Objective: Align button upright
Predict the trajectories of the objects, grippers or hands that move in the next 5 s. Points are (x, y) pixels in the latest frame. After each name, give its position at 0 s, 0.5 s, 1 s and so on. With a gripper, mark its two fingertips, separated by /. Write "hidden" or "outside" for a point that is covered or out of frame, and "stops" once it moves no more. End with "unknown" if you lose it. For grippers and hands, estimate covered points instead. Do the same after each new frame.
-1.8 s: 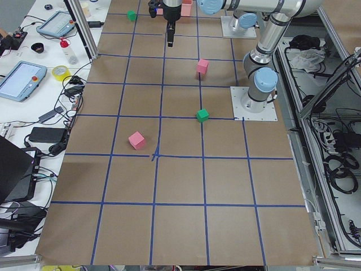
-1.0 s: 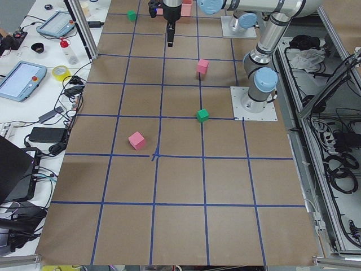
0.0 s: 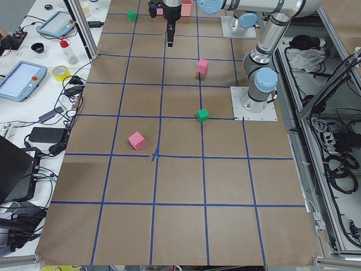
robot's right gripper: outside outside outside outside outside (172, 2)/outside (172, 6)/outside (172, 8)/(174, 2) (173, 7)/(174, 5) (173, 1)/outside outside

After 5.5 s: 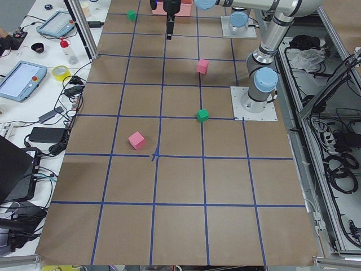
yellow-capped push button: hidden hidden (156, 30) (155, 38) (154, 48) (153, 55) (153, 57) stops
robot's left gripper: (169, 40)/(169, 29) (169, 40)/(169, 29) (169, 40)/(169, 29) (169, 40)/(169, 29) (169, 40)/(169, 29) (169, 40)/(169, 29) (169, 40)/(169, 29) (169, 40)/(169, 29) (169, 40)/(169, 29) (169, 42)/(169, 31) (164, 48)/(165, 37)
robot's right gripper: outside (161, 9)/(161, 6) (159, 32)/(159, 29) (156, 48)/(156, 45) (156, 55)/(156, 52) (156, 57)/(156, 55) (156, 59)/(156, 56) (154, 58)/(154, 52) (158, 38)/(158, 30) (169, 3)/outside outside

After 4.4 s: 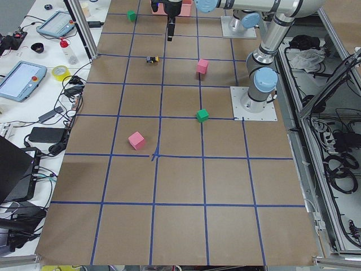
robot's left gripper: (170, 42)/(170, 30) (166, 46)/(166, 35) (163, 56)/(164, 46) (163, 60)/(163, 50) (164, 65)/(163, 56) (163, 64)/(162, 56) (159, 63)/(159, 55) (158, 65)/(157, 56) (156, 64)/(156, 55) (155, 64)/(155, 59) (154, 60)/(154, 56)
robot's right gripper: (166, 10)/(164, 3) outside outside outside stops

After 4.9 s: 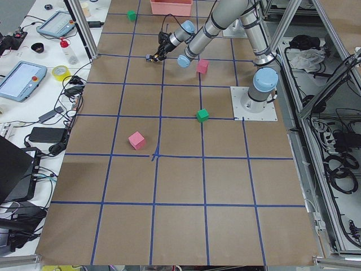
yellow-capped push button: (152, 58) (154, 54) (155, 50) (157, 48) (159, 49) (161, 51) (162, 52) stops
robot's left gripper: (155, 61)/(155, 57) (155, 56)/(155, 52) (158, 51)/(159, 47) (167, 46)/(166, 42) (166, 49)/(163, 45) (166, 51)/(162, 48) (166, 50)/(163, 47) (168, 51)/(164, 48) (169, 52)/(163, 47) (168, 49)/(159, 41) (169, 41)/(166, 30)

